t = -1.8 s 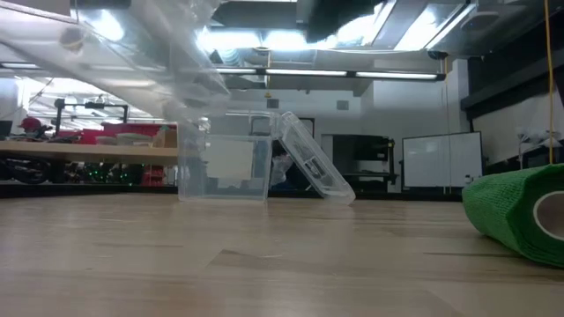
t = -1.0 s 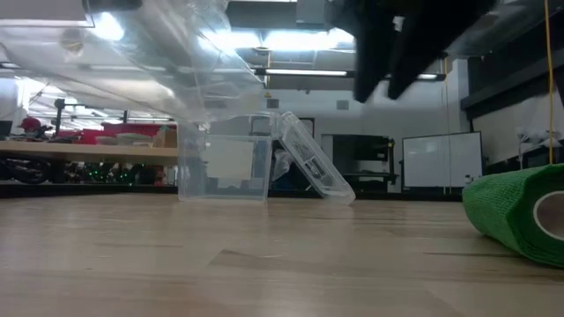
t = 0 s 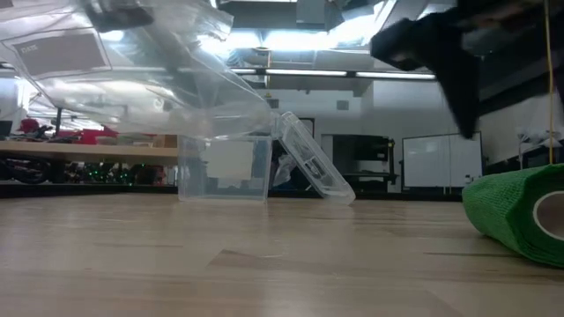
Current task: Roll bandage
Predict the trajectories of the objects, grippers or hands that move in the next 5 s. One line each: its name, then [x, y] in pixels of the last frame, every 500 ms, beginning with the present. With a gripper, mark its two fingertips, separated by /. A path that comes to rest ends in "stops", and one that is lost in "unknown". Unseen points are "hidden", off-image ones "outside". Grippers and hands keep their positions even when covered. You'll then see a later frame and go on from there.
green bandage roll: [529, 214] [525, 213] [494, 208] [465, 194] [352, 31] [280, 9] [286, 13] [284, 21] stops
clear plastic bag: [139, 67] [137, 68] [139, 70] [148, 77] [181, 100] [210, 88] [216, 88] [216, 86] [210, 80] [205, 75] [163, 42]
robot's left gripper: outside outside outside [122, 5]/[122, 5] [172, 50]/[172, 50] [195, 31]/[195, 31] [200, 30]/[200, 30] [200, 27]/[200, 27] [202, 28]/[202, 28] [203, 26]/[203, 26] outside
robot's right gripper: outside/[478, 144] outside/[468, 198] outside/[475, 246] [541, 239]/[489, 226] [376, 74]/[360, 78] [280, 24]/[280, 41] [304, 36]/[304, 55] [306, 41]/[302, 61] [282, 36]/[283, 52] [289, 40]/[292, 58] [291, 38]/[294, 58]

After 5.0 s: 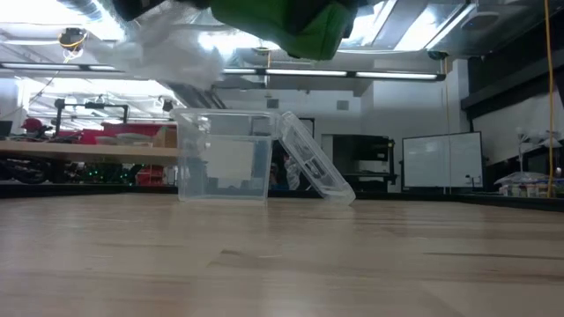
green bandage roll: [282, 18] [285, 12] [271, 4] hidden hidden hidden hidden hidden hidden hidden hidden
clear plastic bag: [163, 42] [159, 22] [154, 9] [157, 4] hidden hidden hidden hidden hidden hidden hidden
robot's right gripper: [291, 38]/[294, 58] [298, 26]/[300, 51] [273, 9]/[281, 39] outside outside outside outside outside outside outside outside

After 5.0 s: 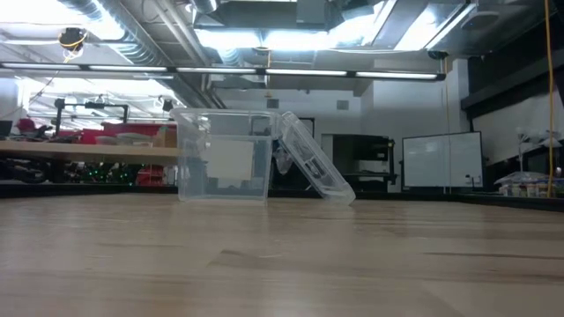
green bandage roll: hidden hidden hidden hidden hidden hidden [209, 1] [197, 1] [192, 10] [184, 55] [182, 121]
clear plastic bag: hidden hidden hidden hidden hidden hidden hidden hidden [117, 7] [130, 40] [139, 100]
robot's left gripper: outside outside outside outside outside outside outside outside outside [197, 65]/[197, 65] [201, 131]/[201, 131]
robot's right gripper: outside outside outside outside outside outside outside outside outside outside outside/[117, 48]

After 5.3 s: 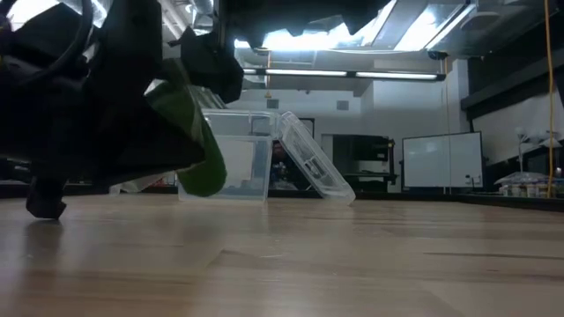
green bandage roll: [187, 139] [191, 137] [194, 141] [194, 157] [237, 195] [232, 194] [234, 194] [239, 195] stops
clear plastic bag: [145, 122] [148, 121] [148, 122] [148, 128] [137, 148] [118, 124] [77, 99] [56, 88] [52, 87] [42, 86] [33, 84]
robot's left gripper: [204, 160]/[204, 160] [201, 162]/[201, 162] [196, 160]/[196, 160] [195, 162]/[195, 162] [193, 163]/[193, 163] [157, 117]/[157, 117] [53, 10]/[53, 10] [55, 9]/[55, 9] [61, 39]/[61, 39] [48, 47]/[48, 47] outside
robot's right gripper: outside/[113, 58] outside/[108, 48] outside/[117, 61] [137, 3]/[151, 92] [162, 70]/[178, 131] [191, 105]/[204, 157] [188, 131]/[209, 163] [212, 127]/[232, 171] [204, 100]/[237, 140] [176, 78]/[224, 129] [194, 124]/[251, 159]

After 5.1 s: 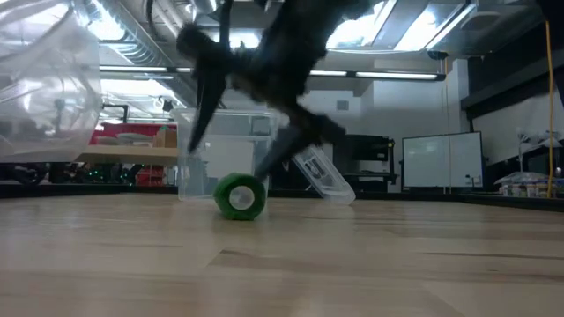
green bandage roll: [240, 196] [223, 195] [217, 195] [211, 156] [201, 93] [191, 29] hidden hidden hidden hidden hidden
clear plastic bag: [31, 84] [15, 90] [9, 94] [11, 98] [16, 103] [20, 108] [43, 107] [44, 106] [19, 64] [6, 35] [4, 31]
robot's right gripper: [191, 153]/[253, 185] [187, 194]/[254, 225] [178, 185]/[237, 219] [208, 225]/[246, 241] [181, 211]/[207, 224] outside/[66, 25] outside outside outside outside outside

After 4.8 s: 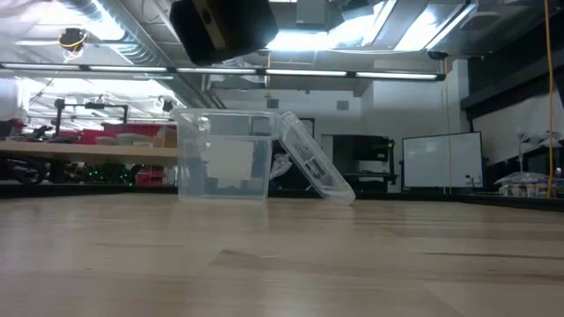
robot's right gripper: outside outside outside outside outside outside outside outside outside outside outside/[178, 124]

